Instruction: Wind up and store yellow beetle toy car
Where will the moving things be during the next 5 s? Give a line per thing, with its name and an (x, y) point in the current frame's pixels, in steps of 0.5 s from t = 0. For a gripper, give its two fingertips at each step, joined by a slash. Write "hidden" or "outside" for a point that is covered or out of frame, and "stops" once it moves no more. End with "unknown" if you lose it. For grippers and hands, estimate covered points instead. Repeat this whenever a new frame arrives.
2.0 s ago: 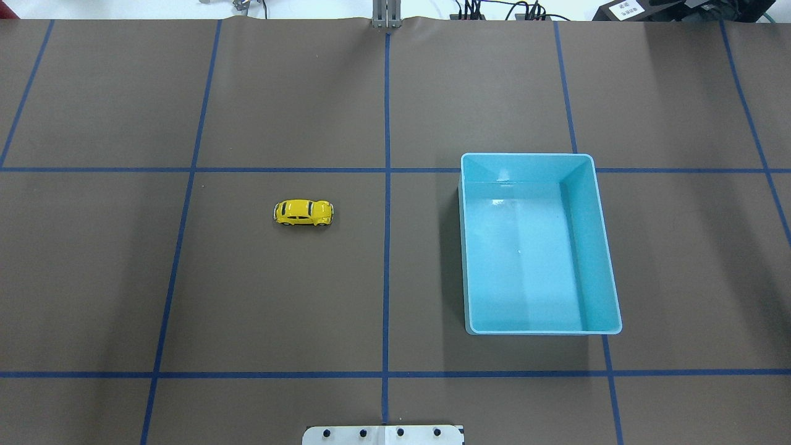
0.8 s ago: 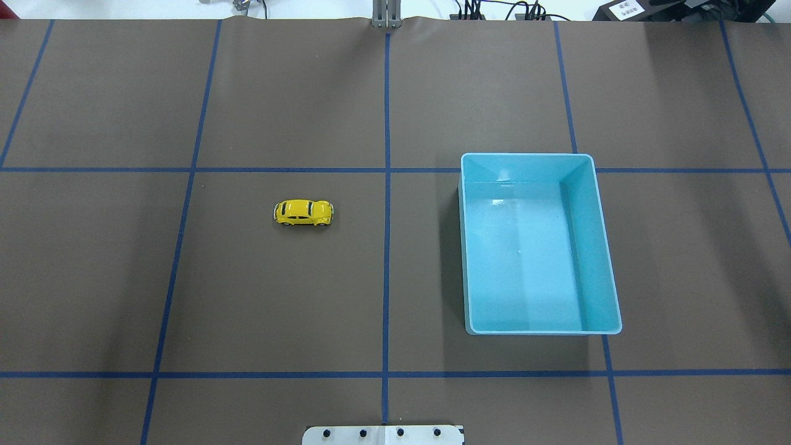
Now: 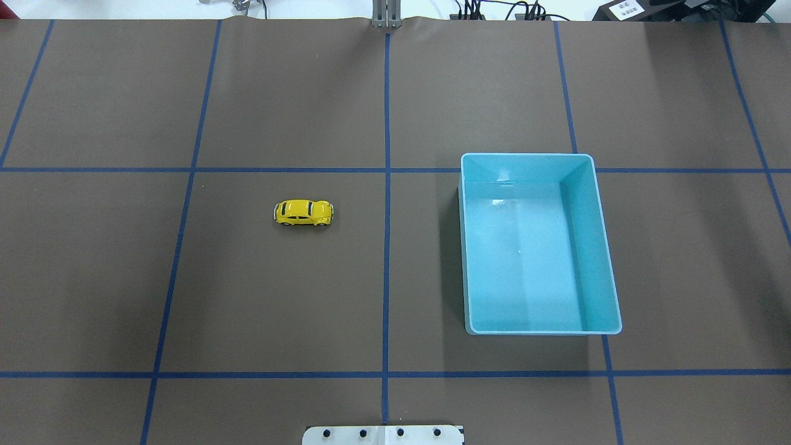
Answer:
robot's left gripper: outside (8, 143)/(46, 168) (130, 144)/(159, 183) (229, 170)/(241, 216) (271, 176)/(269, 221) (306, 180)/(304, 222) (321, 192)/(318, 233) (328, 195)/(324, 237) (325, 194)/(321, 235) (322, 202)/(319, 229) (320, 192)/(319, 215)

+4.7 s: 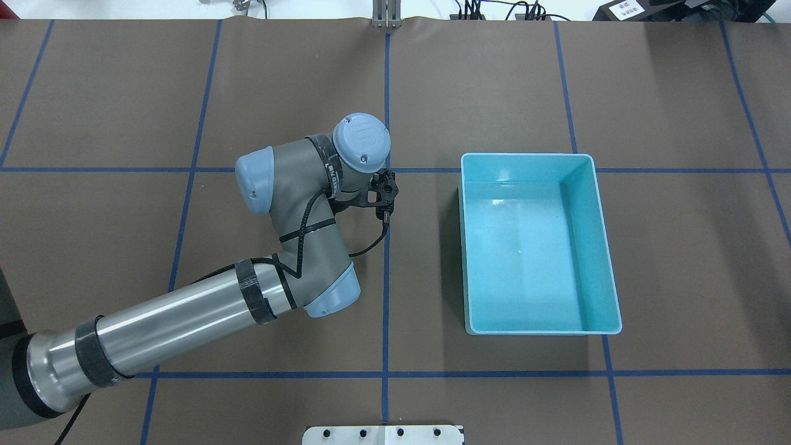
yellow beetle toy car: hidden hidden (262, 162) (218, 170) (201, 182) (184, 187) (184, 192) (189, 195) stops
robot's left gripper: (322, 204)/(320, 226) (314, 181)/(314, 204) (279, 155)/(277, 178) (236, 162)/(231, 185) (220, 172)/(214, 195) (204, 180)/(198, 203) (206, 182)/(200, 204) (210, 187)/(204, 209) stops

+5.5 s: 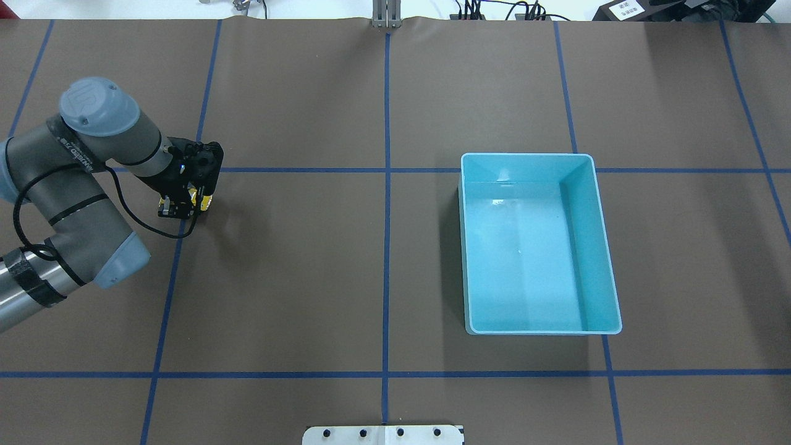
yellow beetle toy car: (184, 199) (175, 205) (165, 206) (156, 206) (148, 207) (140, 208) (134, 210) (125, 213) (118, 213) (114, 213) (162, 221)
robot's left gripper: (205, 191)/(199, 213) (196, 196)/(190, 218) (185, 197)/(179, 219) (176, 197)/(170, 218) (169, 196)/(163, 218) (163, 198)/(157, 220) (157, 200)/(151, 222) (148, 203)/(141, 225) (141, 202)/(135, 224) (137, 203)/(130, 226) (134, 200)/(126, 228)

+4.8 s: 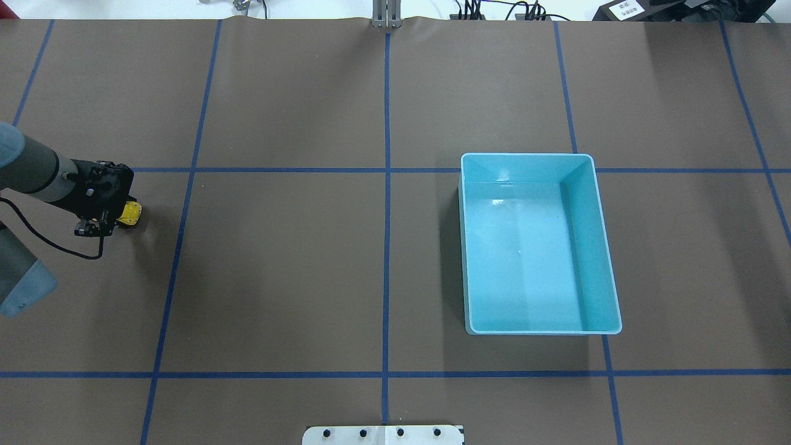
yellow beetle toy car: (112, 214) (234, 230) (355, 247) (419, 256) stops
robot's left gripper: (135, 203)/(128, 226) (133, 191)/(120, 233) (127, 186)/(116, 228) (78, 168)/(73, 209) (14, 155)/(36, 184) outside outside outside outside stops
robot's right gripper: outside outside outside outside outside outside outside outside (717, 117)/(768, 97) (537, 166)/(570, 126) (441, 232)/(450, 180)

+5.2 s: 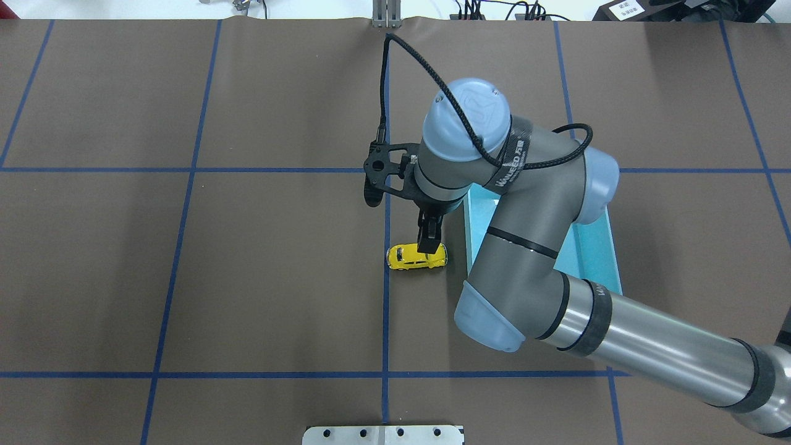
yellow beetle toy car: (417, 256) (417, 256) (417, 256) (417, 256) (412, 255) (398, 252) (416, 221) (500, 212) (530, 231) (527, 244) (523, 253)
robot's right gripper: (425, 240)/(429, 191) (417, 271)/(418, 225) (420, 283)/(421, 238) (419, 280)/(419, 236) (419, 280)/(419, 238) (407, 270)/(406, 248) (407, 228)/(408, 204) (515, 226)/(514, 199) (536, 239)/(533, 215) (531, 256)/(528, 233) (529, 266)/(525, 244)

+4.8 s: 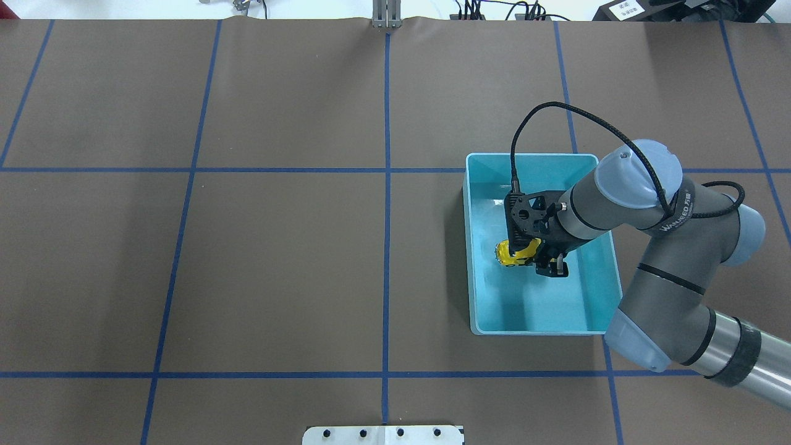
robot's right gripper: (530, 263)/(526, 240) (530, 267)/(526, 243) (534, 247)/(531, 200) (624, 137)/(655, 104) outside outside outside outside outside outside outside

